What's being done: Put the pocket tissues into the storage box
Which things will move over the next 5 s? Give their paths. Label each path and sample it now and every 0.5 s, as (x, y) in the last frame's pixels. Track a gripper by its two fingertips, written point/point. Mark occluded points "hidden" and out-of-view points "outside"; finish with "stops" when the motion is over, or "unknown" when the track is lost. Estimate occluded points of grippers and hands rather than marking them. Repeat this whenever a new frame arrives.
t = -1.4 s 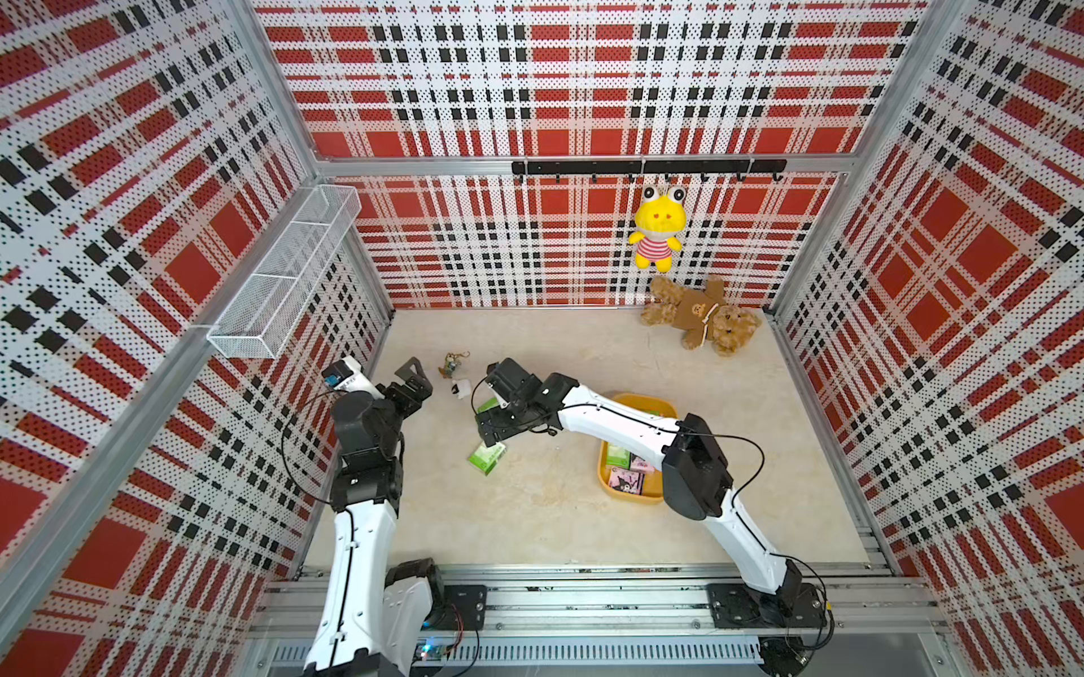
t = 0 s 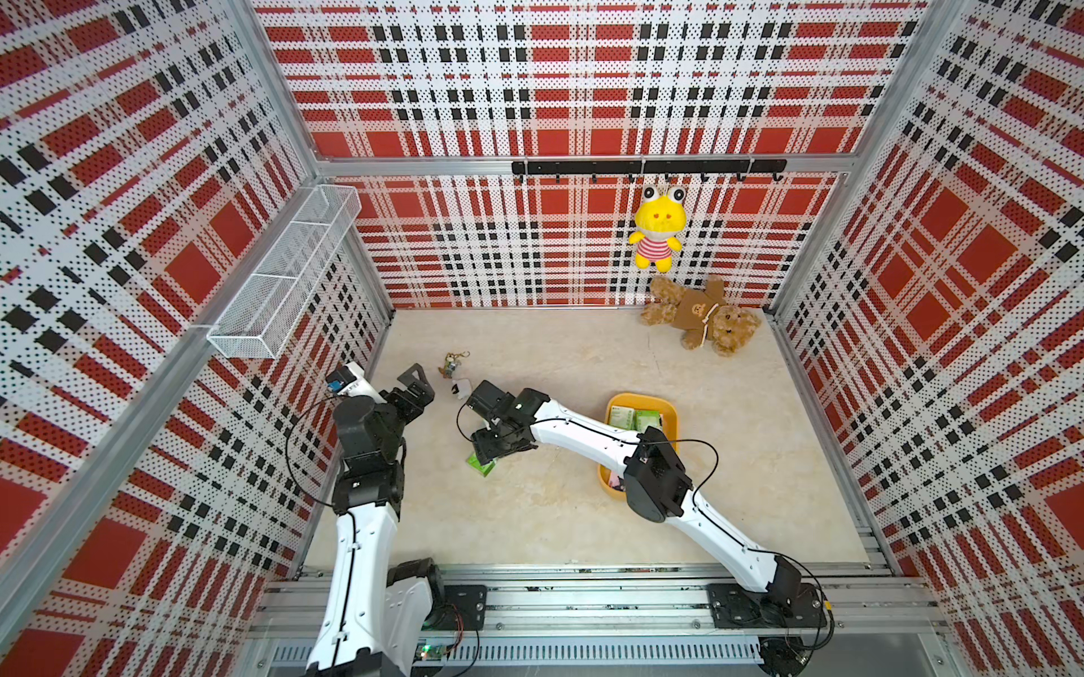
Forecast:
green pocket tissue pack: (483, 460) (485, 456) (487, 451) (508, 450) (558, 452) (608, 455) (634, 456) (624, 453) stops
robot's right gripper: (477, 458)/(503, 449) (486, 454)/(492, 452) (492, 452)/(493, 452) (521, 413)/(522, 413) (602, 413)/(603, 413) (658, 445)/(660, 446) (655, 454)/(656, 454) (643, 448)/(645, 449) (633, 446)/(644, 452) (631, 451)/(642, 456) (625, 453)/(639, 460)

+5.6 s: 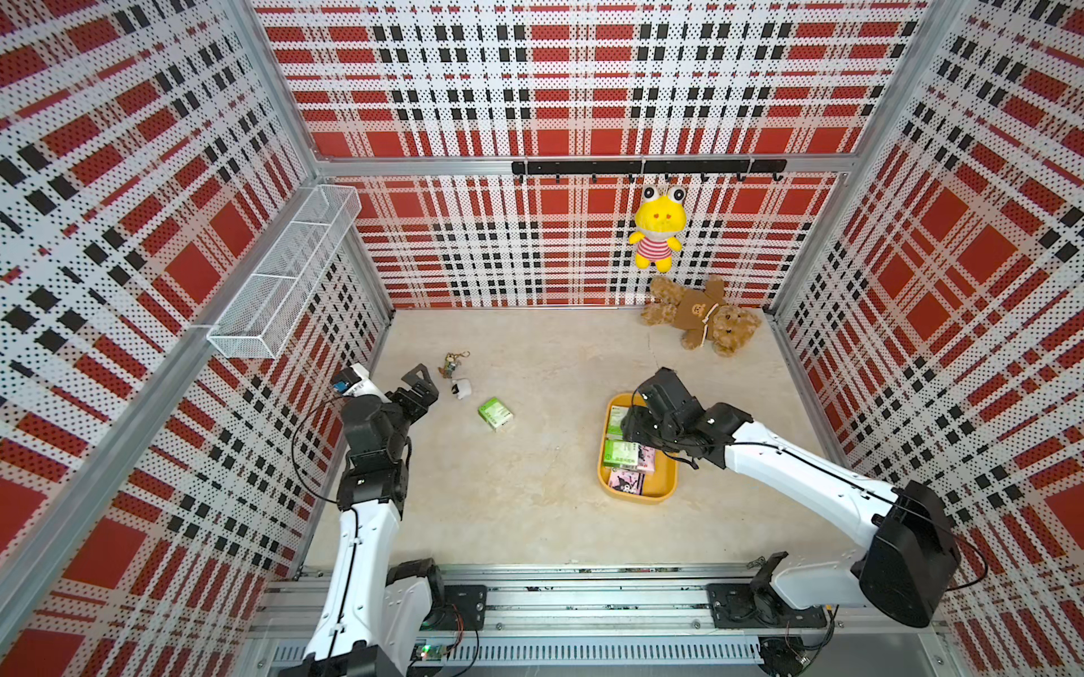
green pocket tissue pack: (495, 411) (495, 411) (495, 411) (495, 411) (495, 411) (495, 411) (495, 411) (495, 411) (498, 409) (511, 389) (573, 386)
robot's left gripper: (393, 393)/(425, 367) (390, 393)/(422, 367) (389, 395)/(421, 368) (389, 395)/(422, 368) (389, 395)/(422, 368) (388, 395)/(421, 368) (387, 396)/(420, 369) (386, 396)/(420, 369) (384, 393)/(418, 366) (384, 390)/(418, 364) (419, 383)/(454, 361)
robot's right gripper: (622, 425)/(645, 432) (521, 403)/(560, 391) (482, 412)/(516, 391) (485, 429)/(515, 409) (486, 430)/(514, 412) (488, 430)/(513, 414) (491, 430)/(513, 416) (495, 427)/(509, 418) (502, 426)/(514, 420) (512, 405)/(524, 400) (573, 399)/(586, 395)

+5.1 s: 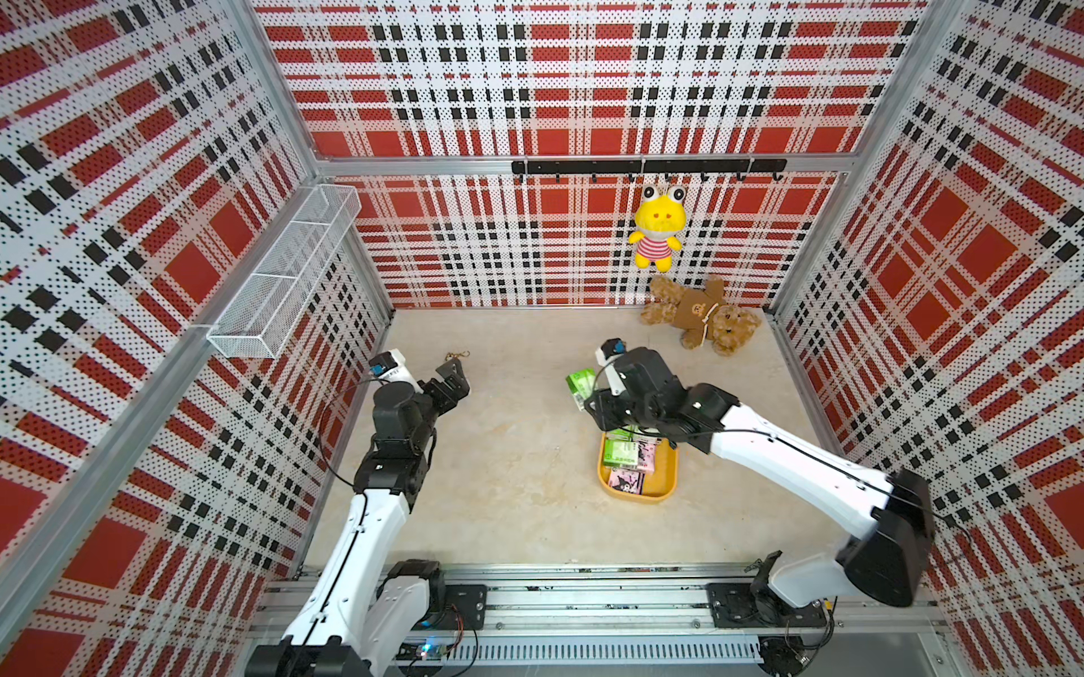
green pocket tissue pack: (583, 386) (666, 442) (671, 459) (659, 462) hidden (657, 469) stops
robot's left gripper: (422, 383)/(457, 361) (432, 381)/(467, 359) (430, 378)/(465, 356) (424, 378)/(460, 356) (417, 379)/(453, 357) (417, 380)/(453, 357) (407, 364)/(445, 342) (394, 369)/(436, 349) (402, 396)/(444, 381) (407, 404)/(450, 390) (406, 401)/(450, 388)
robot's right gripper: (587, 404)/(600, 401) (664, 460)/(677, 462) (669, 478)/(683, 481) (654, 479)/(668, 482) (643, 477)/(661, 480) (627, 463)/(662, 467) (634, 409)/(679, 412) (670, 357)/(717, 359) (706, 382)/(751, 381) (699, 392)/(741, 390) (703, 396)/(744, 395)

